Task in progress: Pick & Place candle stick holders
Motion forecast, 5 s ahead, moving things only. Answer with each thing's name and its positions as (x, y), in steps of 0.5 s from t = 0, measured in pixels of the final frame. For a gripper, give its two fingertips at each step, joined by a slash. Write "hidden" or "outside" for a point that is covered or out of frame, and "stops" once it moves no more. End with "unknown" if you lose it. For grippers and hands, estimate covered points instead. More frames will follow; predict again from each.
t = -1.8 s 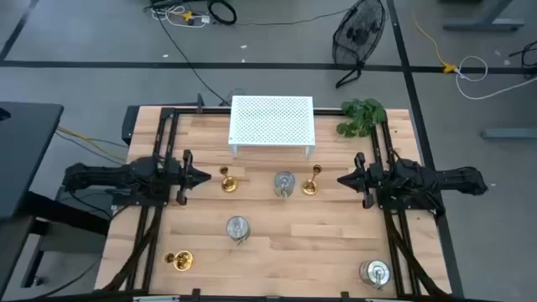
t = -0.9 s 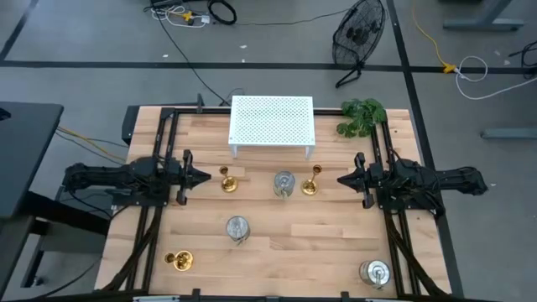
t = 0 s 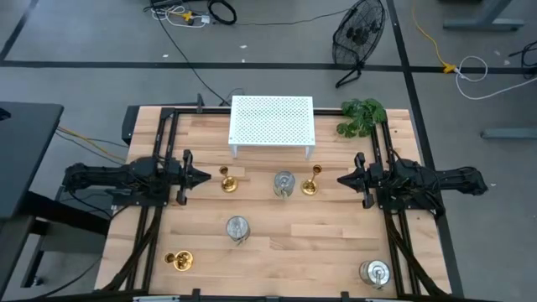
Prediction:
robot's right gripper: (338, 181)/(338, 180) (338, 181)/(338, 180) (338, 181)/(338, 180) (338, 181)/(338, 180) (338, 181)/(338, 180) (338, 181)/(338, 180) (338, 181)/(338, 180) (338, 180)/(338, 179) (338, 178)/(338, 176) (340, 175)/(339, 174) (344, 172)/(344, 171)

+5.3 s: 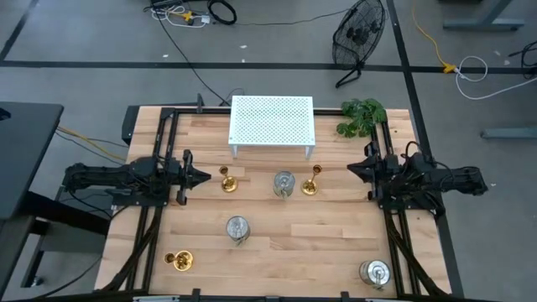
robot's right gripper: (348, 167)/(348, 166) (352, 157)/(352, 156) (338, 165)/(338, 164) (336, 166)/(336, 165) (336, 168)/(336, 167) (336, 168)/(336, 167) (336, 168)/(336, 167) (335, 170)/(335, 168) (336, 166)/(336, 165) (335, 169)/(335, 168) (336, 175)/(336, 174)

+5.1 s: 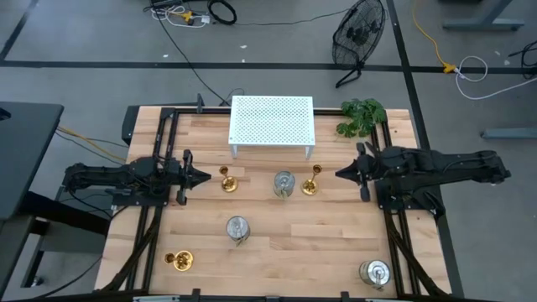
robot's right gripper: (335, 176)/(335, 175) (329, 177)/(329, 175) (323, 183)/(323, 175) (315, 181)/(317, 170) (310, 182)/(312, 171) (310, 180)/(311, 172) stops

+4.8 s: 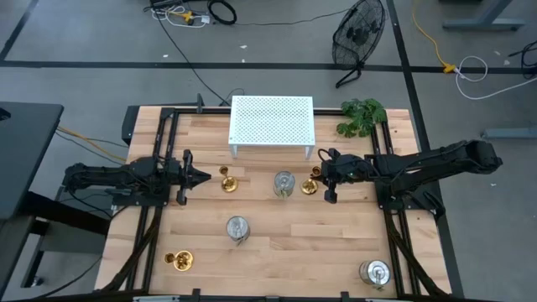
gold candlestick holder: (311, 180) (310, 176) (313, 164) (309, 143) (302, 125) (299, 111) (297, 100) (298, 93) (301, 90) stops
robot's right gripper: (310, 177)/(310, 177) (309, 173)/(309, 173) (312, 160)/(312, 159) (310, 138)/(310, 137) (300, 121)/(300, 120) (298, 105)/(298, 104) (294, 92)/(295, 92) (299, 84)/(299, 84) (304, 79)/(304, 79) (302, 79)/(302, 78) (299, 81)/(300, 81)

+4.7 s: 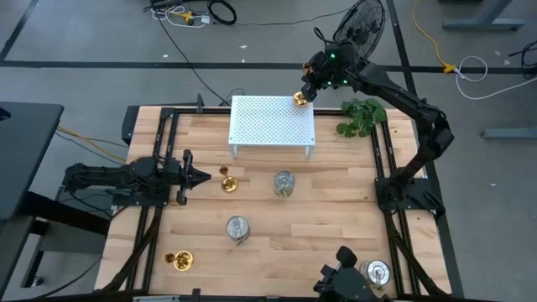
robot's right gripper: (302, 79)/(302, 79) (299, 81)/(299, 80) (298, 84)/(298, 83) (298, 83)/(298, 83) (298, 84)/(299, 84) (298, 85)/(299, 83) (297, 85)/(300, 83) (296, 87)/(301, 82) (296, 88)/(305, 77) (299, 94)/(309, 81) (307, 106)/(316, 92)

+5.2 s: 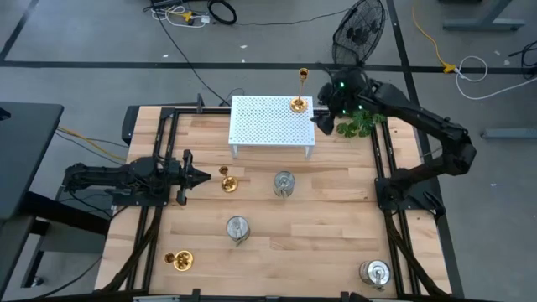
robot's right gripper: (310, 121)/(317, 105) (313, 147)/(318, 131) (309, 162)/(310, 144) (302, 169)/(301, 150) (303, 180)/(299, 160) (306, 192)/(299, 172) (328, 213)/(314, 196) (348, 233)/(330, 217) (367, 249)/(344, 239) (385, 267)/(361, 264) (388, 278)/(364, 272)

